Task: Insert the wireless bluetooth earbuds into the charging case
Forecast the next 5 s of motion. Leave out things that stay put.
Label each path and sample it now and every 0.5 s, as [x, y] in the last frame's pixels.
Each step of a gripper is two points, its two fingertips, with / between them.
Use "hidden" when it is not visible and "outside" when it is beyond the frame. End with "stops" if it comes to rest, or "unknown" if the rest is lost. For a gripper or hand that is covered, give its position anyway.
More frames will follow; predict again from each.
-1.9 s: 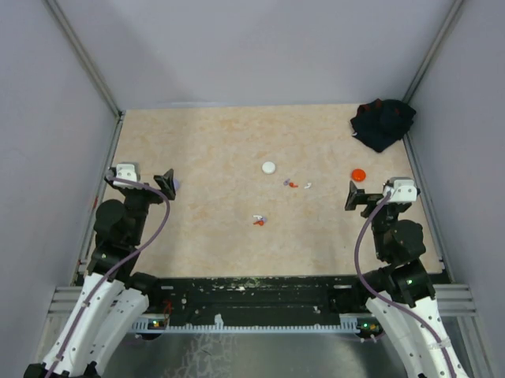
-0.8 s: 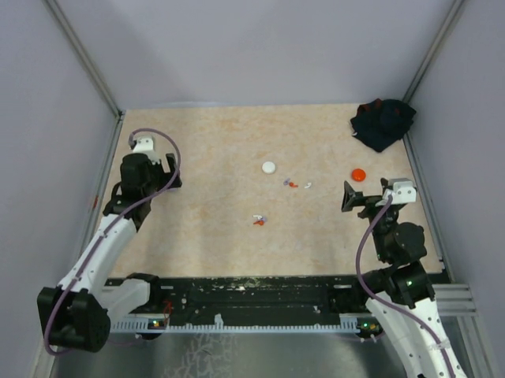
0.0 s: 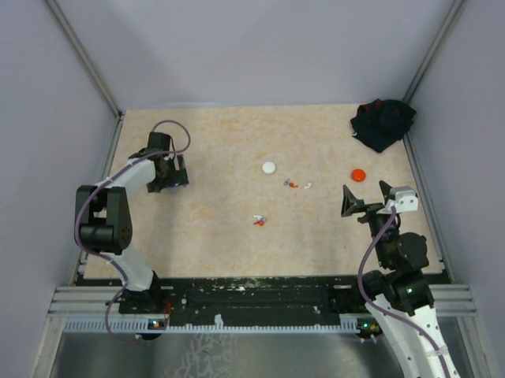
purple charging case: [173, 185] [173, 185] [175, 184] [180, 181] [184, 180] [184, 180] [184, 180] [186, 181] hidden hidden [257, 179]
robot's left gripper: [160, 190]/[183, 185] [161, 189]/[181, 183] [169, 189]/[187, 183] [185, 189]/[204, 184] [175, 181]/[196, 179] [173, 180]/[191, 179] [177, 181]/[190, 181] [181, 182]/[193, 182] [213, 171]/[226, 173] [238, 173]/[250, 181] [255, 172]/[264, 185]
robot's right gripper: [345, 184]/[380, 180] [345, 184]/[380, 180] [345, 184]/[380, 180] [346, 184]/[380, 180] [345, 183]/[380, 180] [346, 183]/[380, 180] [345, 184]/[380, 180] [342, 185]/[376, 179] [320, 181]/[350, 170] [306, 177]/[332, 169] [286, 172]/[302, 168]

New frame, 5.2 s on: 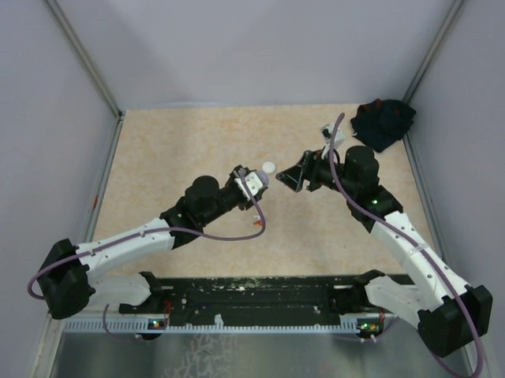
purple charging case: [261, 179] [266, 183] [267, 185] [270, 189] [267, 189] [258, 193] [252, 197] stops
robot's left gripper: [258, 173]/[267, 186] [264, 176]/[273, 190] [266, 178]/[274, 192] [255, 180]/[268, 204] [237, 173]/[247, 196] [249, 189]/[250, 210] [251, 197]/[251, 210] [250, 204]/[250, 205] [248, 200]/[248, 203] [249, 199]/[249, 202] [250, 203]/[250, 206]
robot's right gripper: [277, 175]/[291, 170] [265, 179]/[275, 175] [266, 180]/[270, 179] [269, 187]/[273, 184] [268, 186]/[271, 182] [257, 193]/[259, 189] [252, 194]/[253, 190] [250, 198]/[251, 193] [250, 197]/[253, 180] [250, 196]/[255, 179] [255, 187]/[263, 171]

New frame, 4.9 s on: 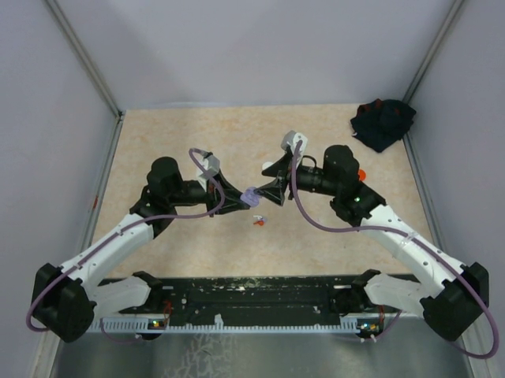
purple charging case: [250, 197] [250, 194] [246, 191] [247, 192] [247, 195] [248, 198] [249, 200] [253, 196] [253, 198] [251, 197] [244, 188]
robot's left gripper: [250, 202]/[250, 205] [249, 198]/[249, 202] [245, 196]/[246, 200] [246, 197]/[247, 201] [247, 199]/[248, 203] [248, 199]/[248, 207] [250, 199]/[250, 212] [250, 199]/[250, 211] [249, 199]/[249, 209] [249, 201]/[249, 206] [242, 188]/[244, 193]
robot's right gripper: [254, 189]/[261, 173] [256, 186]/[265, 170] [256, 188]/[261, 175] [252, 192]/[255, 180] [250, 190]/[251, 185] [252, 190]/[252, 189] [251, 192]/[252, 190] [257, 190]/[258, 188] [255, 190]/[255, 189] [254, 192]/[255, 189] [254, 193]/[262, 176]

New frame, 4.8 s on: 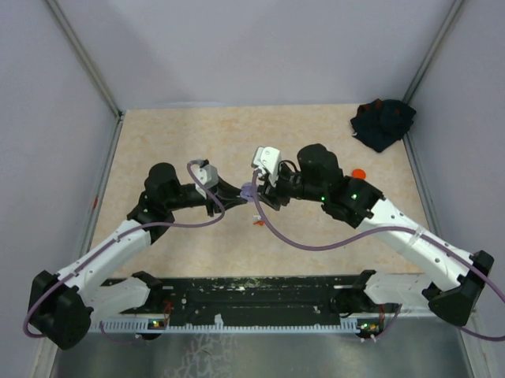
purple charging case: [249, 191] [236, 182] [223, 173] [212, 166] [213, 166] [213, 166] stops
robot's left gripper: [246, 195]/[247, 200] [228, 180]/[231, 183] [215, 173]/[218, 176] [210, 171]/[214, 173] [210, 170]/[214, 172] [211, 170]/[215, 173] stops
robot's right gripper: [252, 195]/[258, 179] [263, 203]/[272, 190] [267, 214]/[273, 207] [266, 218]/[270, 213] [265, 221]/[269, 217] [261, 221]/[266, 215] [266, 219]/[268, 217] [284, 219]/[286, 217] [286, 220]/[290, 215] [286, 221]/[290, 216] [282, 214]/[292, 209]

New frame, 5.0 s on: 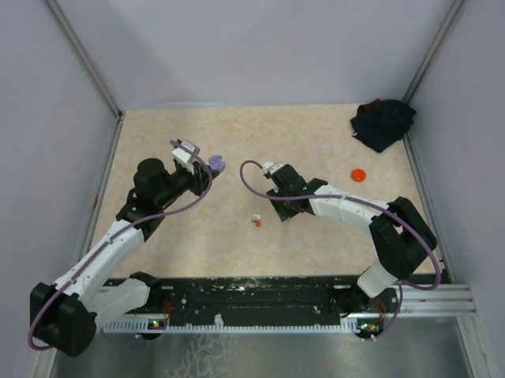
purple charging case: [217, 164] [217, 164] [217, 164] [216, 164] [216, 164] [216, 164] [216, 164] [218, 165] [220, 167] [220, 169] [221, 173]
purple earbud: [289, 219] hidden hidden hidden [290, 218] hidden hidden hidden hidden [242, 166] [232, 167]
robot's left gripper: [214, 168]/[217, 171] [214, 168]/[217, 170] [214, 168]/[217, 170] [213, 168]/[217, 170] [213, 168]/[217, 170] [213, 168]/[217, 170] [213, 168]/[217, 170] [215, 168]/[218, 170] [218, 170]/[221, 173] [216, 175]/[219, 178] [220, 176]/[222, 180]
robot's right gripper: [281, 215]/[291, 209] [282, 219]/[293, 213] [288, 219]/[299, 212] [293, 217]/[304, 211] [287, 214]/[297, 208] [284, 218]/[292, 215] [284, 217]/[290, 215] [286, 216]/[290, 214] [281, 193]/[285, 192] [254, 168]/[258, 167] [231, 162]/[234, 160]

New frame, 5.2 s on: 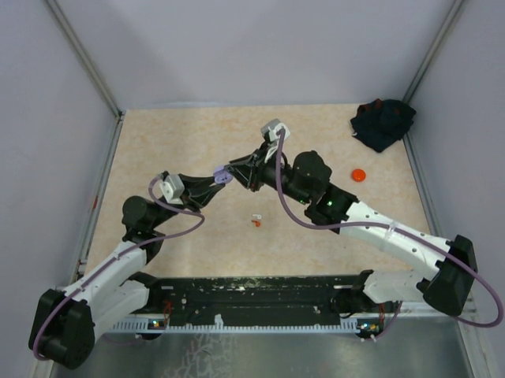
purple charging case: [223, 175] [222, 175] [222, 175] [222, 175] [222, 175] [221, 173] [217, 168] stops
robot's left gripper: [221, 178]/[223, 182] [221, 177]/[223, 182] [221, 178]/[223, 182] [221, 178]/[223, 182] [221, 179]/[223, 183] [219, 177]/[222, 181] [214, 171]/[217, 174] stops
robot's right gripper: [225, 165]/[228, 163] [221, 172]/[224, 169] [220, 174]/[223, 171] [219, 175]/[225, 171] [222, 175]/[229, 170] [225, 176]/[232, 171] [251, 164]/[260, 160] [282, 171]/[290, 169] [282, 184]/[288, 182] [281, 182]/[287, 180] [274, 187]/[279, 186]

